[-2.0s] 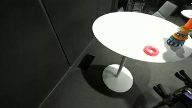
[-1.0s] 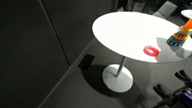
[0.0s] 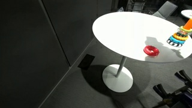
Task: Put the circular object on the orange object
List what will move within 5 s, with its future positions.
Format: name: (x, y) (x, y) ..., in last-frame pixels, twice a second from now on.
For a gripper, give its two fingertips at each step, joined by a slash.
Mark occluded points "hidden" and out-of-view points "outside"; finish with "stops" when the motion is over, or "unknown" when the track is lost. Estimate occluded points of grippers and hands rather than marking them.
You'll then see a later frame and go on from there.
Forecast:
red plastic ring: (151, 51) (151, 51) (151, 51) (151, 51) (151, 51) (151, 51) (151, 51) (151, 51) (153, 51) (155, 51) (159, 45)
gripper: outside/(191, 6) outside/(187, 15) (187, 24)/(175, 27) (178, 33)/(166, 36) (174, 40)/(162, 43) (168, 45)/(157, 47) (164, 47)/(154, 49) (164, 47)/(154, 50) (165, 48)/(155, 51) (164, 50)/(156, 52) (161, 45)/(158, 46)

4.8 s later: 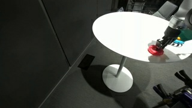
red plastic ring: (156, 50) (163, 37) (173, 26) (186, 18) (191, 14) (191, 17) (191, 17) (191, 17) (191, 18) stops
gripper: (161, 49)/(157, 50) (165, 37)/(161, 38) (179, 26)/(174, 27) outside/(191, 18) outside outside outside outside outside outside outside

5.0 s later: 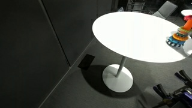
gripper: outside outside outside outside outside outside/(191, 16) outside/(188, 19) outside/(187, 21) outside/(188, 18) outside/(189, 12) outside/(186, 13)

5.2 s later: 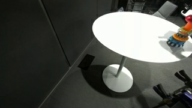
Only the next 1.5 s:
red plastic ring: (191, 20) (191, 19) (189, 23) (187, 27)
gripper: outside/(184, 13) outside/(180, 16) (191, 16)/(179, 16) outside/(185, 13)

